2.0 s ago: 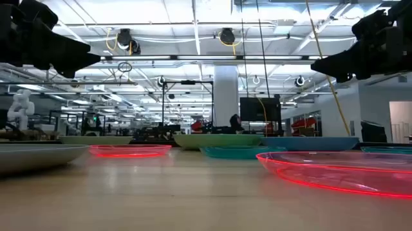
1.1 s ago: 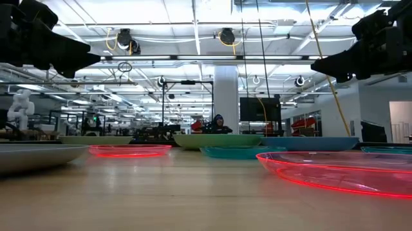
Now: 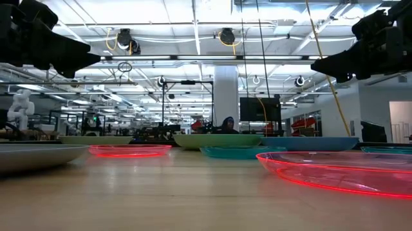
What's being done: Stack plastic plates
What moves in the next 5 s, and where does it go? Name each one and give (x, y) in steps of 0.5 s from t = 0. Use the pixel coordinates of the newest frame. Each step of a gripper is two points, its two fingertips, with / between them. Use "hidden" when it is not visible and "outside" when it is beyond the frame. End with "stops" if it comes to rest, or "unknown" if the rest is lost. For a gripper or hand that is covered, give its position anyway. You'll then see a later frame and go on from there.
robot's left gripper: (99, 58)/(88, 48) (100, 51)/(88, 40) (95, 4)/outside (114, 23)/(111, 3) (145, 39)/(150, 25) (169, 74)/(178, 70) (170, 88)/(178, 85) (185, 107)/(194, 103) (186, 127)/(195, 126) (181, 133)/(191, 131) (183, 134)/(194, 133)
robot's right gripper: (317, 76)/(314, 78) (317, 76)/(314, 78) (315, 70)/(312, 72) (318, 27)/(315, 32) (319, 25)/(316, 30) (311, 28)/(310, 31) (295, 47)/(296, 47) (290, 65)/(291, 65) (290, 68)/(292, 68) (290, 71)/(292, 70) (291, 72)/(293, 71)

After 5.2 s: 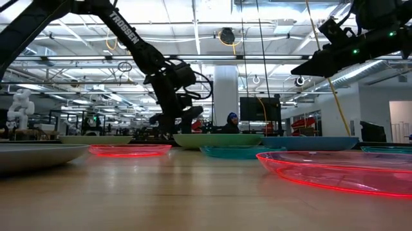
light green plate: (218, 141) (219, 141) (221, 140) (223, 109) (222, 77) (202, 38) (162, 3) (117, 0) (60, 5) (23, 23) (15, 67)
opaque blue plate: (310, 144) (311, 144) (314, 144) (318, 144) stops
robot's left gripper: (181, 139)/(192, 138) (183, 140)/(191, 140) (191, 135)/(191, 135) (196, 91)/(197, 91) (198, 68)/(199, 68) (185, 31)/(186, 30) (137, 1)/(137, 1) outside (30, 3)/(30, 3) (6, 3)/(6, 3) outside

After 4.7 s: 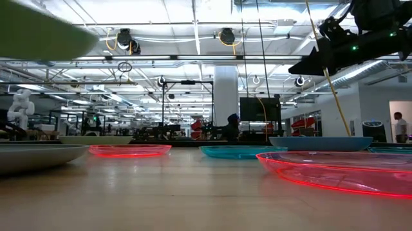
light green plate: (18, 33) (13, 90) (12, 119) (12, 130) (12, 137) stops
robot's left gripper: outside outside outside outside (70, 66)/(70, 65) (147, 55)/(146, 54) (172, 42)/(172, 41) (168, 53)/(168, 52) stops
robot's right gripper: (289, 71)/(291, 73) (287, 79)/(289, 80) (286, 82)/(289, 83) (286, 82)/(289, 83) (283, 76)/(285, 80) (271, 64)/(272, 70) (251, 61)/(252, 66) (259, 87)/(262, 91) (250, 95)/(253, 100) (275, 119)/(276, 120) (279, 121)/(282, 121)

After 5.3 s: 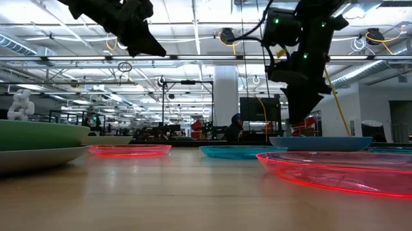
opaque blue plate: (321, 144) (321, 144) (321, 144) (321, 144) (321, 144) (310, 135) (300, 133) (287, 125) (256, 81) (212, 33) (154, 22)
robot's left gripper: (165, 55)/(165, 54) (159, 65)/(159, 64) (160, 63)/(160, 63) (160, 64)/(160, 63) (160, 64)/(160, 63) (160, 64)/(160, 63) (160, 64)/(160, 63) (163, 60)/(164, 59) (168, 48)/(169, 47) (150, 9)/(150, 7) outside
robot's right gripper: (293, 126)/(297, 126) (325, 125)/(329, 123) (323, 125)/(329, 122) (323, 130)/(332, 129) (331, 145)/(340, 143) (324, 150)/(328, 150) (321, 144)/(321, 144) (312, 124)/(312, 124) (276, 94)/(276, 94) (233, 70)/(233, 70) (178, 59)/(178, 59)

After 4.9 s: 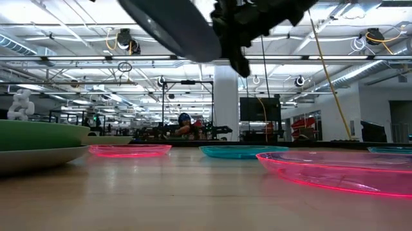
opaque blue plate: (167, 19) (98, 31) (40, 44) (18, 64) (20, 93) (16, 117) (8, 116) hidden hidden hidden hidden
robot's left gripper: outside outside outside outside outside outside outside outside outside (140, 19)/(141, 17) (142, 59)/(143, 59)
robot's right gripper: (190, 58)/(190, 58) (137, 69)/(137, 69) (88, 70)/(88, 70) (69, 87)/(69, 87) (77, 93)/(77, 93) (72, 90)/(80, 94) (88, 64)/(96, 70) (168, 98)/(171, 97) (214, 91)/(214, 89) (226, 69)/(227, 68) (231, 75)/(231, 74)

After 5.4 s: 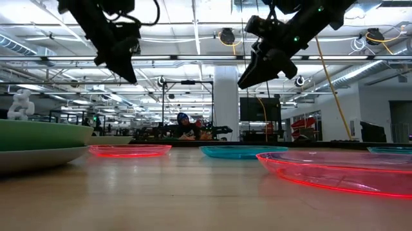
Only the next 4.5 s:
robot's left gripper: (135, 83)/(136, 83) (125, 118)/(126, 118) (119, 126)/(120, 126) (117, 127)/(118, 127) (114, 128)/(116, 128) (113, 128)/(114, 128) (112, 129)/(113, 129) (109, 130)/(111, 130) (107, 130)/(108, 130) (102, 131)/(106, 130)

